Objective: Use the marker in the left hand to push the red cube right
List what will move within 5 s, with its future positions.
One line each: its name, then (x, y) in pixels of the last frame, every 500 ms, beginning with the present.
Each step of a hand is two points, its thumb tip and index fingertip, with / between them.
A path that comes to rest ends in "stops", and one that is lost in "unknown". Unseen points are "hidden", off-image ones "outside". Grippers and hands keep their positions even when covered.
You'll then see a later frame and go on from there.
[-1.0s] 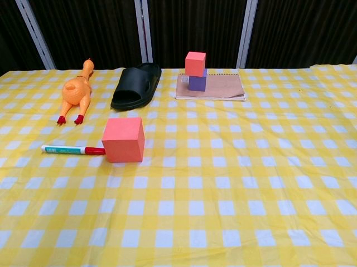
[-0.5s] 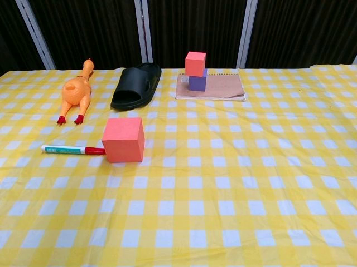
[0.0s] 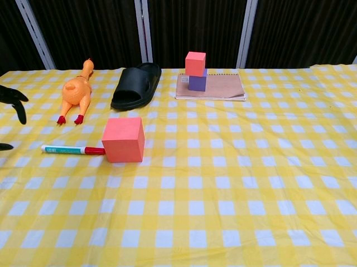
marker with red cap: (74, 150) (74, 150) (74, 150) (73, 149) (71, 143) (73, 142) (91, 143) (110, 144) (116, 144) (132, 145) (162, 149)
large red cube: (124, 140) (124, 140) (124, 140) (124, 140) (124, 140) (124, 140) (137, 140) (157, 142) (168, 142) (180, 143) (213, 146)
left robot hand: (12, 147)/(24, 123) (48, 149)/(54, 136) (59, 153)/(62, 143) (63, 152)/(64, 143) (61, 147)/(61, 138) (63, 146)/(63, 137) (82, 146)/(81, 138) (100, 147)/(99, 139) (106, 147)/(105, 139) (121, 148)/(120, 140) (151, 152)/(151, 144)

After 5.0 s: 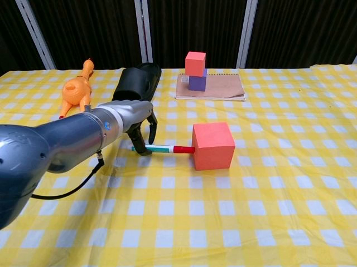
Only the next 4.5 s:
marker with red cap: (162, 149) (173, 150) (168, 148) (188, 147) (218, 149) (197, 145) (123, 136) (82, 135) (79, 146) (81, 153)
large red cube: (213, 146) (226, 147) (229, 147) (240, 147) (272, 151) stops
left robot hand: (151, 152)/(151, 144) (162, 154)/(162, 145) (157, 152)/(157, 143) (177, 151)/(177, 142) (206, 152)/(206, 142) (187, 149)/(186, 140) (112, 140)/(112, 131) (72, 139)/(71, 130) (63, 143)/(70, 116) outside

